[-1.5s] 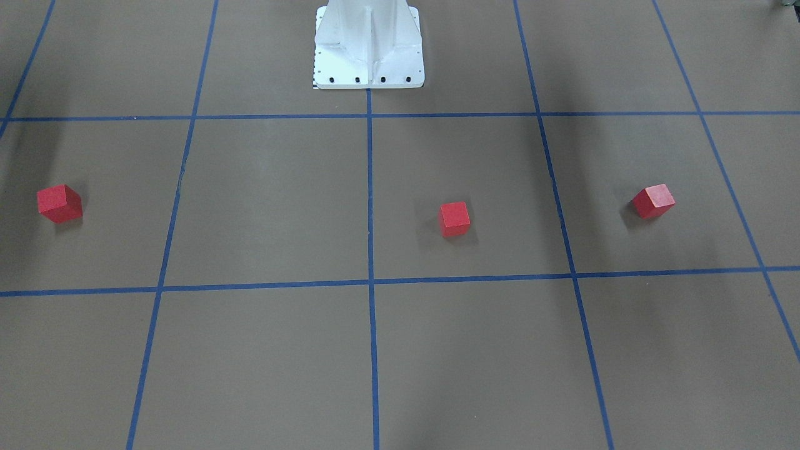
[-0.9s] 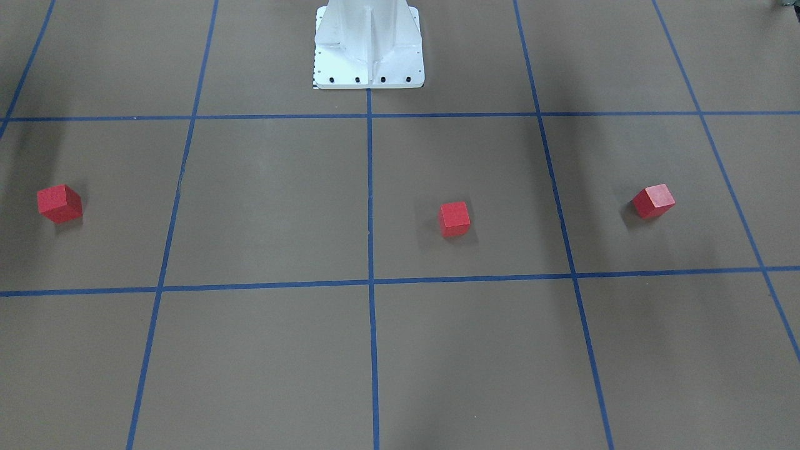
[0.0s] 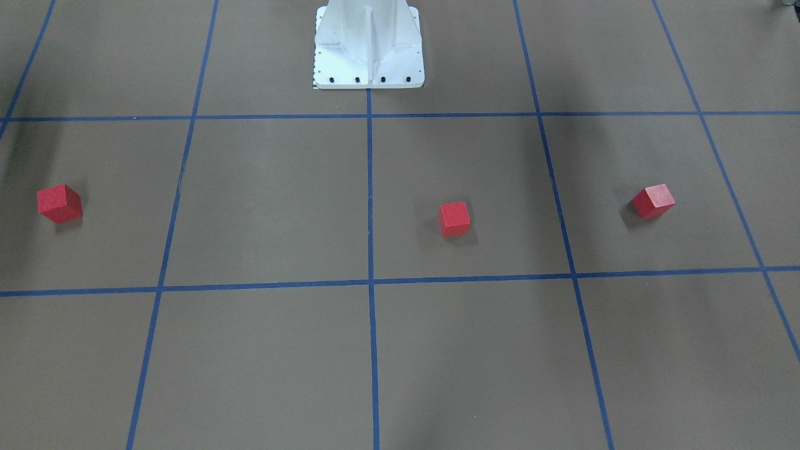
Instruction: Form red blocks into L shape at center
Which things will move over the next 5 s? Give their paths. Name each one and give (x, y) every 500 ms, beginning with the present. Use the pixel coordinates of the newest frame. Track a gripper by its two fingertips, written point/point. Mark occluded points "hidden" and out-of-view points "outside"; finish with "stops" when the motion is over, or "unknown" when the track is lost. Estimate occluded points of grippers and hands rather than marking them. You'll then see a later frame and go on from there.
red block: (60, 204) (60, 204) (60, 204) (60, 204) (60, 204) (61, 204) (80, 206) (134, 208) (187, 209) (245, 204) (305, 196)
robot's right gripper: outside outside (8, 213)/outside (54, 202)/(5, 212) (71, 197)/(23, 207) (74, 198)/(35, 206) (73, 198)/(47, 204) (89, 200)/(62, 206) (171, 211)/(142, 215) (299, 194)/(272, 194) (359, 187)/(334, 186)

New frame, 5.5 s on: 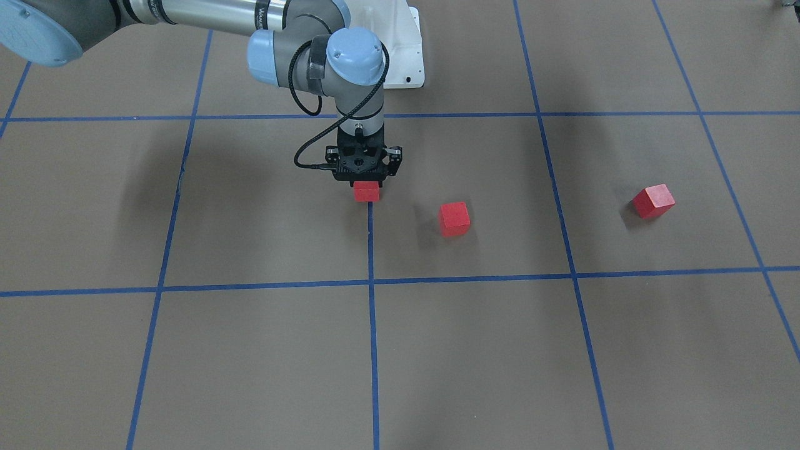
robot's left gripper: outside outside outside outside outside outside/(761, 199) (654, 229)/(607, 208) (540, 211)/(498, 200) (488, 199)/(446, 195) (466, 209)/(424, 208) (472, 216)/(429, 212)
robot's right gripper: (378, 185)/(354, 185) (383, 180)/(359, 180) (384, 179)/(357, 179) (391, 176)/(349, 176) (332, 188)/(283, 187) (179, 221)/(121, 227) (10, 231)/outside outside stops

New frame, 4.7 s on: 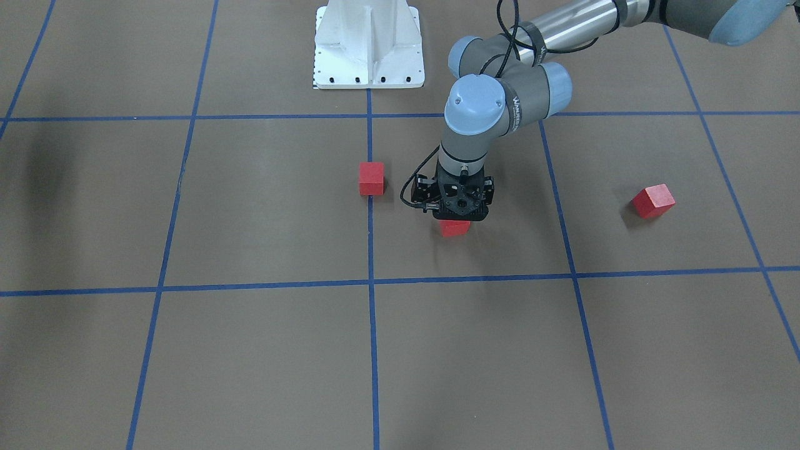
red block: (454, 219) (454, 219) (454, 219) (448, 218) (428, 215) (408, 212) (386, 208) (373, 204) stops
robot's left gripper: (468, 212)/(426, 210) (473, 217)/(431, 214) (477, 218)/(435, 219) (473, 220)/(441, 221) (463, 220)/(438, 220) (428, 215)/(402, 214) (392, 208)/(367, 206) (385, 205)/(360, 203) stops

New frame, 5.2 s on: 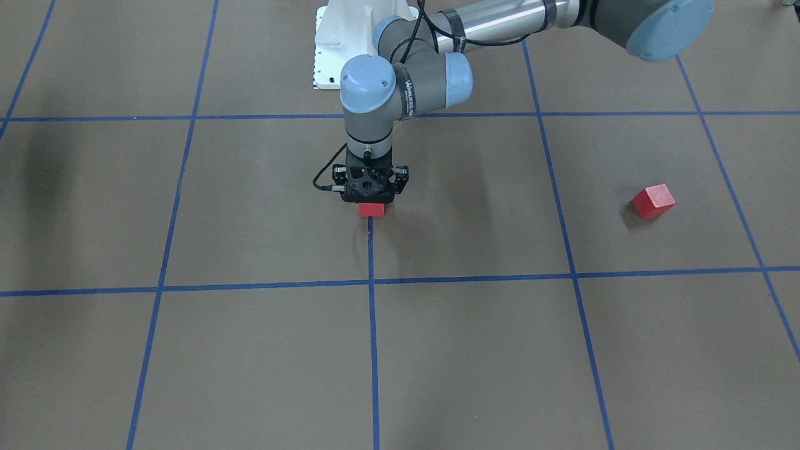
robot's left gripper: (383, 202)/(359, 201) (383, 202)/(359, 201) (384, 202)/(359, 201) (383, 201)/(359, 200) (383, 201)/(359, 200) (383, 201)/(359, 200) (384, 201)/(358, 200) (387, 200)/(355, 199) (394, 195)/(352, 192) (437, 192)/(392, 182) (572, 193)/(527, 175)

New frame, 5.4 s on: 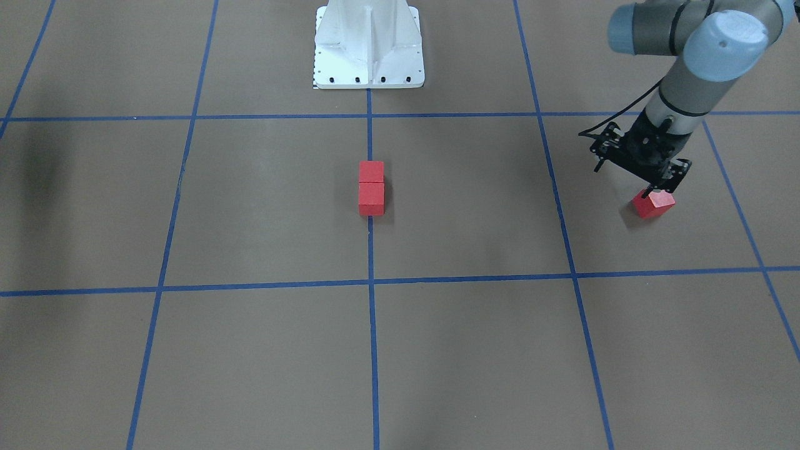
red block: (652, 201) (652, 201) (652, 201) (652, 201) (652, 201) (650, 202) (634, 205) (617, 208) (567, 210) (479, 209) (428, 200)
robot's left gripper: (642, 195)/(600, 171) (676, 196)/(643, 164) (674, 204)/(650, 168) (676, 216)/(654, 182) (675, 217)/(651, 183) (675, 218)/(651, 184) (668, 215)/(650, 189) (641, 212)/(629, 191) (583, 233)/(570, 210) (490, 224)/(481, 199) (434, 214)/(429, 192)

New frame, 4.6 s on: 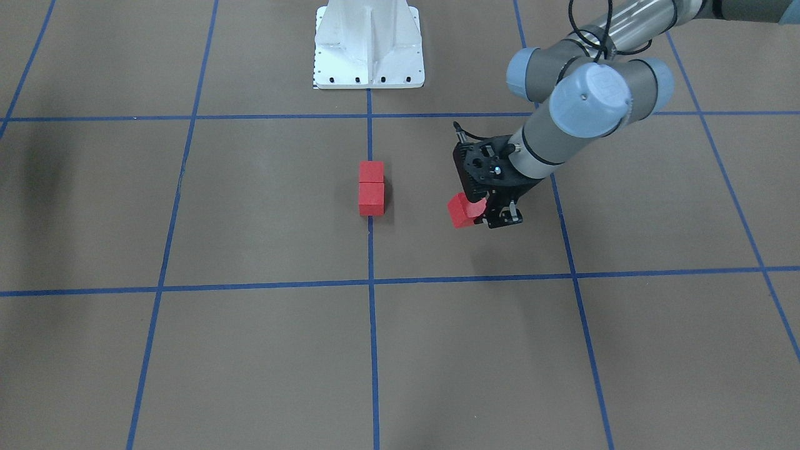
red block: (466, 209) (422, 198) (410, 196) (401, 194) (392, 193) (391, 193) (390, 193) (390, 192) (394, 191) stops
robot's left gripper: (479, 221)/(470, 196) (428, 211)/(424, 189) (410, 197)/(408, 176) (396, 201)/(394, 179) (396, 203)/(394, 182) (397, 204)/(395, 183) (396, 204)/(394, 183) (395, 205)/(394, 184) (399, 204)/(397, 183) (400, 201)/(399, 180) (399, 197)/(398, 176)

